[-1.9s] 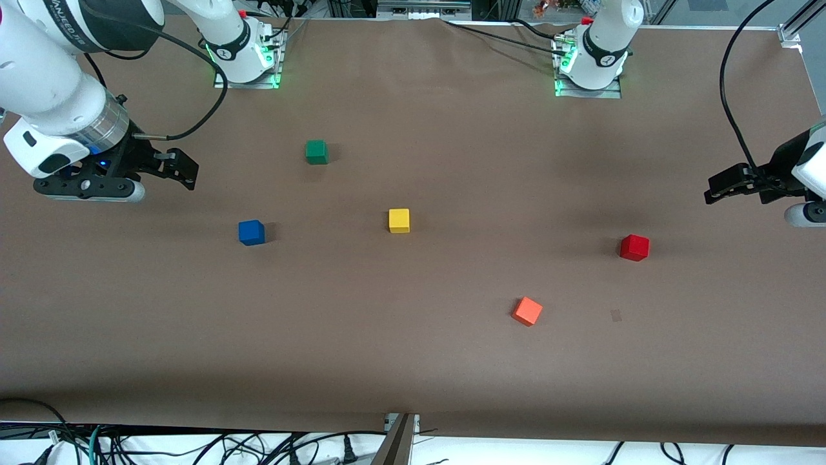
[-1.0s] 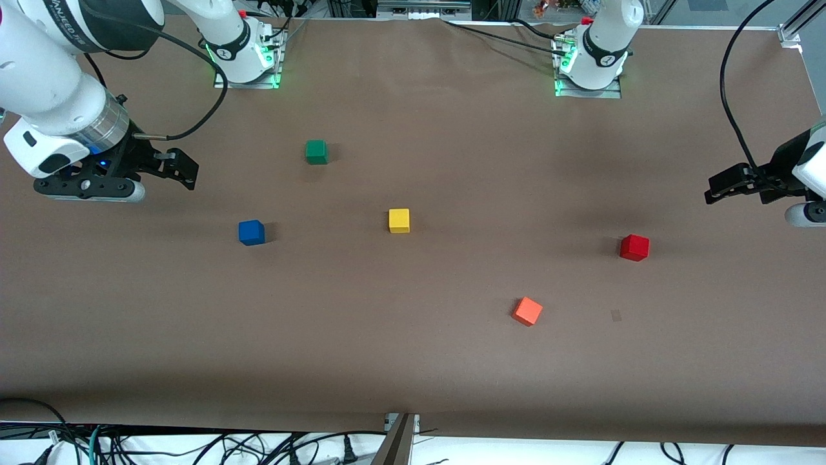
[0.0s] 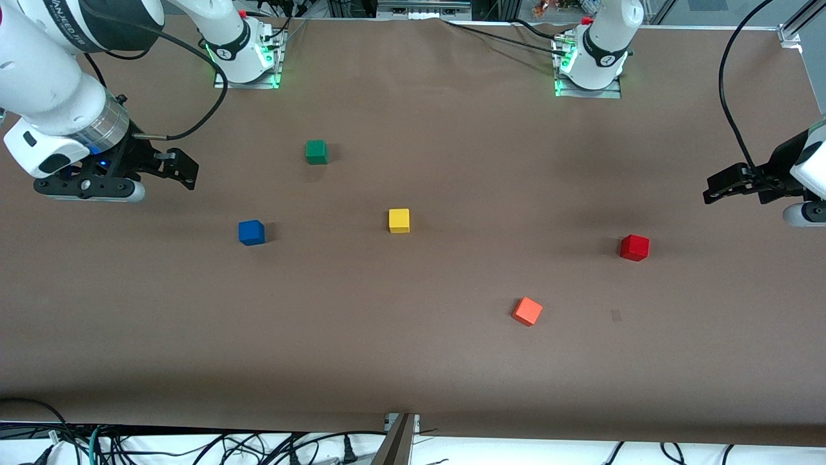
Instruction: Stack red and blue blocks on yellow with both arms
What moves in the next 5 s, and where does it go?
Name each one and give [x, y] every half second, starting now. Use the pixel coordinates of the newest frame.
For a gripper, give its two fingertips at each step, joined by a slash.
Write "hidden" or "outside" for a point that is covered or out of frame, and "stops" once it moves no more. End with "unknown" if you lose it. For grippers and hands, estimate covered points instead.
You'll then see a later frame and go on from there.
robot's left gripper: [707, 198]/[758, 198] [707, 198]/[758, 198] [707, 198]/[758, 198] [707, 198]/[758, 198] [707, 198]/[758, 198] [707, 199]/[758, 198] [707, 199]/[758, 199] [685, 216]/[731, 215] [656, 238]/[697, 241] [631, 251]/[666, 261] [625, 250]/[658, 261]

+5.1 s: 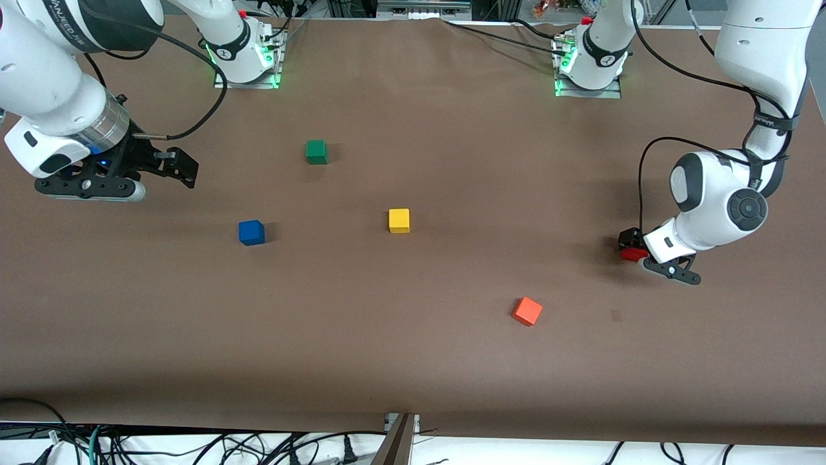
red cube: [634, 248] [634, 248] [636, 249] [622, 256] [564, 248] [485, 230] [421, 215] [403, 213] [399, 213] [399, 214] hidden
robot's left gripper: [623, 248]/[656, 259] [619, 244]/[652, 255] [628, 247]/[647, 253] [620, 255]/[640, 263] [539, 246]/[561, 251] [448, 227]/[471, 229] [405, 218]/[426, 218] [389, 216]/[410, 216] stops
robot's right gripper: [140, 181]/[190, 184] [140, 181]/[190, 184] [140, 181]/[190, 184] [140, 181]/[190, 184] [140, 181]/[190, 184] [142, 182]/[191, 185] [149, 186]/[198, 188] [156, 211]/[205, 213] [160, 214]/[208, 216] [162, 215]/[209, 217] [170, 219]/[216, 221]

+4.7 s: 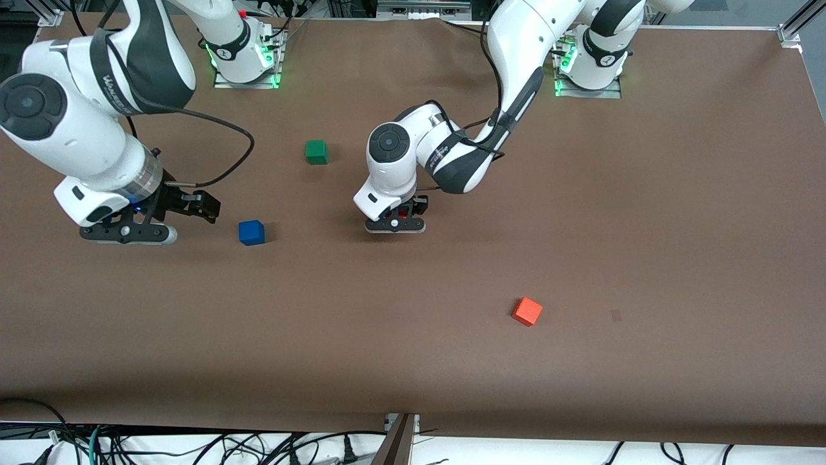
blue cube: [252, 232] [252, 232] [252, 232] [252, 232] [252, 232] [252, 232] [250, 234] [246, 236] [273, 229] [338, 214] [377, 206]
robot's left gripper: [388, 215]/[408, 215] [388, 215]/[408, 215] [380, 216]/[415, 215] [395, 230]/[432, 227] [447, 256]/[488, 253] [525, 283]/[569, 280] [632, 282]/[681, 277] [695, 232]/[747, 227] [700, 202]/[750, 197] stops
robot's right gripper: [165, 217]/[212, 219] [182, 218]/[229, 218] [179, 228]/[223, 220] [205, 231]/[243, 226] [225, 234]/[259, 230] [229, 230]/[262, 227] [236, 231]/[260, 228] [236, 236]/[256, 233] [249, 231]/[272, 229] [328, 207]/[350, 208] [364, 200]/[387, 201]

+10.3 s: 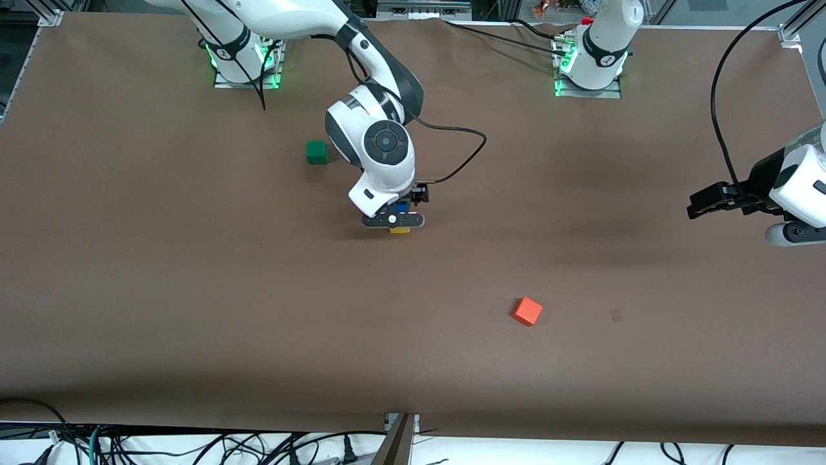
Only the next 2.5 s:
robot's right gripper: [378, 203]/[414, 203] [368, 204]/[407, 207] [330, 180]/[374, 185] [262, 147]/[311, 150] [157, 130]/[206, 131] [102, 147]/[152, 144]

